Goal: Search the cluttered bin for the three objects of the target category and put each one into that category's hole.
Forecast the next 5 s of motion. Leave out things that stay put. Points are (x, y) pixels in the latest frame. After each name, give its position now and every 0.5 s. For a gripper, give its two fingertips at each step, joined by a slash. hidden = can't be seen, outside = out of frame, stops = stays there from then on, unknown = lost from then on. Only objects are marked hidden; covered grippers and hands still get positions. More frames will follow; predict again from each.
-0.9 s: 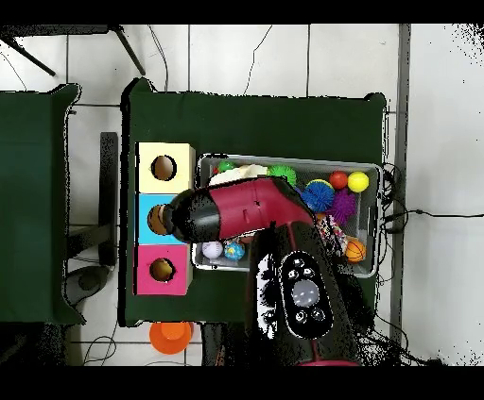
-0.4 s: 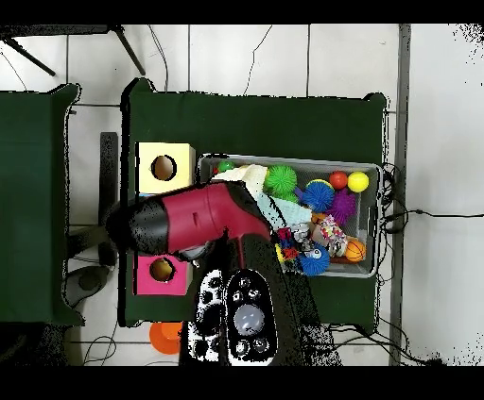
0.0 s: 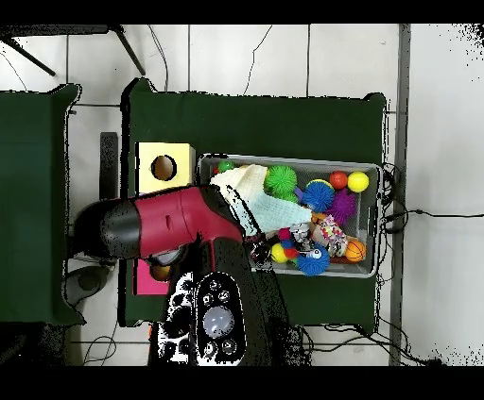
gripper: (179, 243)/(180, 241) (172, 254)/(174, 252) (176, 259)/(177, 258) (172, 261)/(173, 260) (157, 263)/(158, 262) (152, 265)/(154, 264) (159, 268)/(160, 266) (161, 274)/(163, 273) (163, 278)/(164, 277) (164, 278)/(166, 276) (160, 278)/(172, 267)

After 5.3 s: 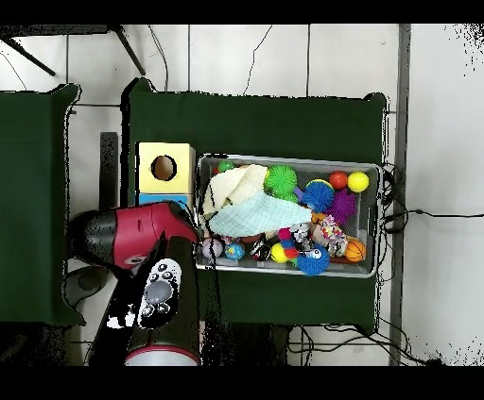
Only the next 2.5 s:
gripper: (160, 276)/(172, 265) (163, 274)/(175, 263) (160, 269)/(172, 258) (150, 262)/(164, 250) (153, 234)/(167, 224) unknown

